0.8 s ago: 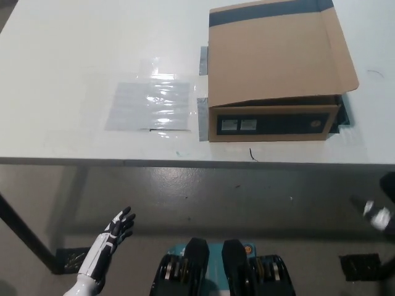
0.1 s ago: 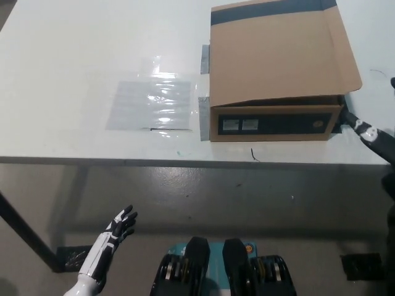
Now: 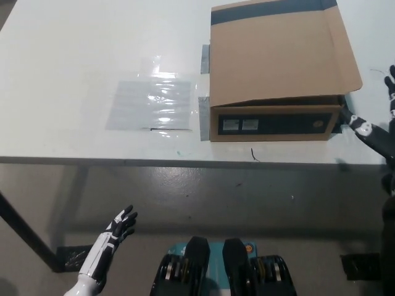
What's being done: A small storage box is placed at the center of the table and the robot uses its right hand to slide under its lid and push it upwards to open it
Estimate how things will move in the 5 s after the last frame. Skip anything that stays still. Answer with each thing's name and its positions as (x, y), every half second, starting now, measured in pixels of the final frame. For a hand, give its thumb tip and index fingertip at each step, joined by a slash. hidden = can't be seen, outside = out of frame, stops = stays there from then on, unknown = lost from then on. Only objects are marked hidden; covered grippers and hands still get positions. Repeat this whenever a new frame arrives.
brown cardboard box lid: (281, 51) (282, 51) (282, 51) (282, 50) (281, 50) (277, 47) (273, 37) (266, 24) (245, 16) (212, 21) (164, 36)
left white robot hand: (120, 222)/(131, 207) (122, 223)/(133, 207) (123, 224)/(134, 208) (124, 223)/(135, 207) (124, 222)/(135, 206) (124, 222)/(134, 206) (124, 222)/(134, 205) (125, 222)/(135, 206) (129, 223)/(140, 207) (133, 223)/(145, 207) (137, 220)/(148, 203)
right black robot hand: (341, 110)/(393, 67) (325, 105)/(379, 58) (338, 93)/(388, 57) (346, 77)/(389, 51) (346, 65)/(381, 42) (345, 59)/(379, 36) (343, 36)/(377, 13) (328, 11)/(362, 0) (289, 2)/(319, 0) (224, 9)/(257, 0) (184, 41)/(218, 21)

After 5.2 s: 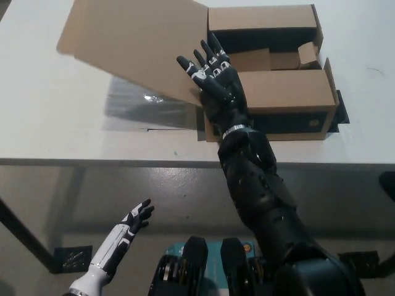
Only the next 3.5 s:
left white robot hand: (138, 217)/(149, 200) (140, 215)/(152, 198) (143, 213)/(156, 196) (146, 213)/(158, 197) (147, 217)/(158, 201) (146, 220)/(158, 203) (144, 217)/(156, 201) (142, 212)/(154, 196)
right black robot hand: (179, 59)/(212, 35) (161, 68)/(194, 29) (136, 79)/(158, 18) (128, 52)/(143, 5) (136, 7)/(159, 0) outside outside (265, 288)/(312, 212)

